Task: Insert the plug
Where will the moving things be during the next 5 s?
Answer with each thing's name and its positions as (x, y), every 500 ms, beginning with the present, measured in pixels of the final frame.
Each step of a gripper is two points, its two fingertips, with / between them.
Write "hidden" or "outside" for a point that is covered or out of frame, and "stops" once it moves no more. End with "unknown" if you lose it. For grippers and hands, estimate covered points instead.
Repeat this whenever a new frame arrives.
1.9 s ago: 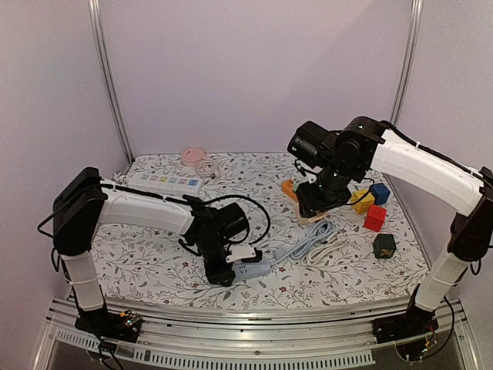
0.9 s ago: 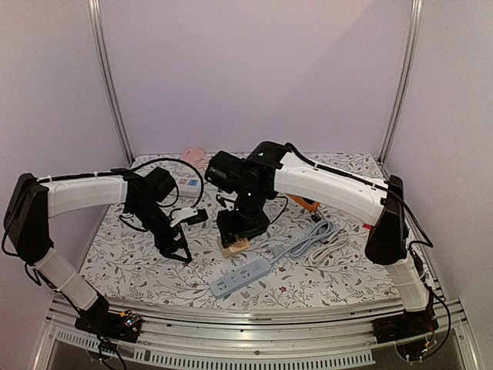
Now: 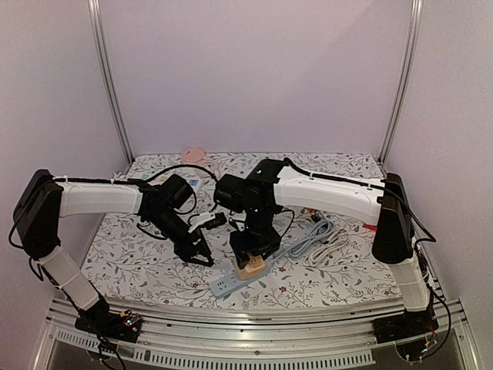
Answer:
beige cube adapter: (250, 266) (252, 266) (254, 265) (268, 265) (278, 259) (274, 254) (267, 247) (263, 243) (262, 240) (259, 236) (259, 234)
robot's left gripper: (210, 255)/(212, 265) (214, 260)/(216, 267) (226, 275)/(228, 280) (227, 266)/(228, 277) (234, 220)/(233, 251) (252, 224)/(250, 261) (260, 233)/(259, 262) (260, 235)/(260, 254) (257, 229)/(258, 247) (255, 226)/(257, 243) (255, 224)/(257, 241)
robot's right gripper: (242, 266)/(259, 260) (244, 268)/(262, 262) (235, 264)/(252, 257) (261, 263)/(279, 256) (273, 256)/(291, 253) (266, 251)/(285, 251) (258, 246)/(278, 247) (255, 242)/(274, 244) (257, 237)/(279, 237) (253, 223)/(279, 227) (246, 223)/(272, 228)

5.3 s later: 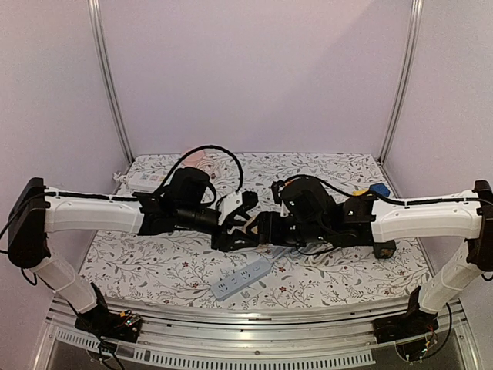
robot's left gripper: (255, 224)/(257, 241) (231, 211)/(235, 239) (163, 214)/(171, 235) (164, 220)/(172, 239) (163, 222)/(172, 240) stops
robot's right gripper: (248, 230)/(266, 233) (248, 224)/(268, 224) (243, 260)/(262, 252) (232, 262)/(250, 254) (233, 269)/(251, 260) (234, 271)/(251, 262) (236, 271)/(253, 261) (237, 269)/(254, 259) (237, 273)/(254, 263) (241, 277)/(257, 267) (240, 278)/(257, 268)

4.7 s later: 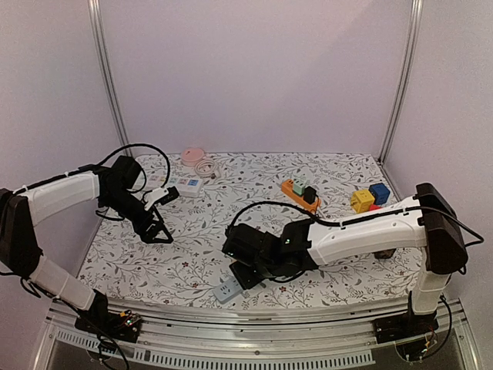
light blue power strip: (243, 281) (243, 281) (249, 268) (258, 251) (267, 234) (271, 230) stops
robot's left gripper: (163, 223)/(172, 241) (162, 225)/(171, 242) (161, 226)/(171, 243) (158, 224)/(168, 240) (156, 223)/(167, 240) (154, 222)/(165, 239) (159, 169)/(169, 186) (189, 166)/(202, 180) (210, 162)/(218, 181) (212, 175)/(213, 178) (215, 200)/(215, 200)
robot's right gripper: (240, 277)/(257, 267) (242, 280)/(258, 270) (242, 279)/(259, 269) (256, 239)/(272, 234) (269, 224)/(285, 219) (269, 228)/(292, 221) (270, 223)/(298, 211) (275, 202)/(305, 190) (281, 209)/(311, 196) (285, 210)/(314, 194) (290, 210)/(319, 193)

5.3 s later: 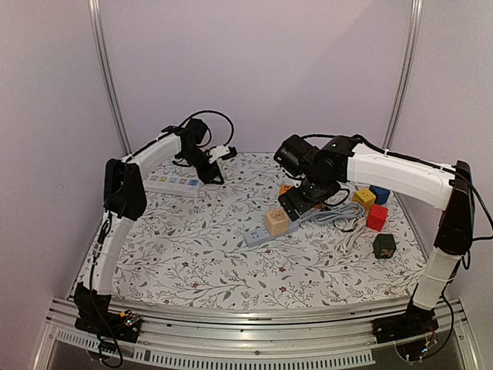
round pink socket with cord: (199, 161) (200, 162) (208, 175) (218, 214) (203, 234) (203, 234) (203, 234) (198, 239) (198, 243) (197, 246) (195, 248)
robot's left gripper: (217, 174)/(221, 184) (204, 154)/(210, 165) (213, 172)/(212, 184) (217, 232)/(209, 244) (203, 212)/(202, 233) (192, 204)/(213, 215) (195, 207)/(218, 216) (194, 212)/(216, 223) (199, 223)/(200, 242) (211, 243)/(193, 259) (208, 253)/(202, 258)
robot's right gripper: (290, 211)/(319, 193) (291, 212)/(319, 194) (292, 211)/(320, 193) (292, 212)/(319, 193) (284, 207)/(313, 190) (283, 215)/(312, 197) (283, 215)/(311, 197) (286, 220)/(313, 202) (285, 221)/(313, 203) (280, 224)/(307, 205) (282, 225)/(311, 207)

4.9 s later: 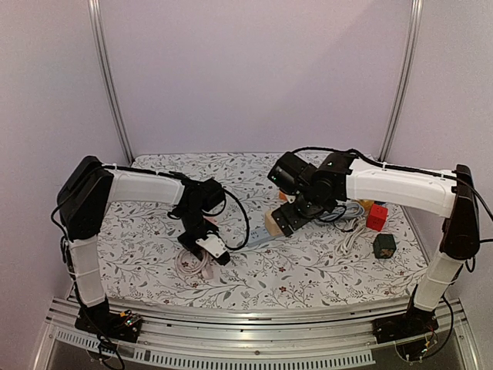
round pink socket with cord: (197, 247) (197, 225) (216, 155) (211, 134) (204, 132) (198, 136) (202, 136) (204, 133) (206, 135) (210, 153) (209, 210)
robot's left gripper: (211, 251)/(200, 260) (215, 236)/(214, 238) (221, 126)/(222, 127) (211, 104)/(213, 105) (209, 102)/(211, 103) (200, 113)/(201, 114) (204, 114)/(206, 115) (206, 110)/(208, 110) (205, 107)/(207, 108) (189, 111)/(211, 123) (105, 138)/(126, 159)
robot's right gripper: (282, 225)/(311, 207) (290, 218)/(319, 200) (277, 177)/(304, 160) (208, 143)/(236, 141) (208, 141)/(214, 141) (208, 153)/(216, 150) (221, 166)/(244, 150) (186, 151)/(217, 149) (194, 143)/(211, 143) (207, 161)/(215, 159) (222, 213)/(225, 204)

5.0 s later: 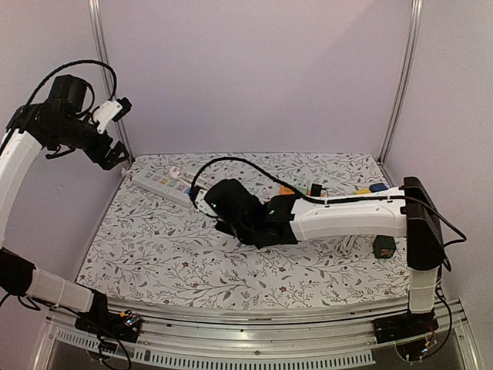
round pink socket with cord: (210, 207) (204, 265) stops
red cube adapter: hidden (376, 217) hidden (376, 217) (376, 217) (381, 216) (374, 188) (299, 190) (252, 206) (237, 212) (230, 209)
robot's left gripper: (108, 136)/(129, 157) (108, 151)/(127, 173) (125, 159)/(141, 180) (155, 190)/(164, 213) (158, 196)/(167, 218) (158, 198)/(168, 220) (158, 190)/(167, 213) (154, 152)/(155, 187) (192, 180)/(178, 229) (198, 187)/(186, 236) (202, 190)/(192, 240)
robot's right gripper: (224, 207)/(228, 199) (215, 266)/(214, 249) (207, 273)/(216, 235) (351, 180)/(378, 183) (371, 205)/(397, 212) (369, 213)/(383, 218) (374, 180)/(390, 183) (294, 194)/(299, 176) (246, 233)/(244, 204) (236, 228)/(236, 201) (229, 222)/(231, 195)

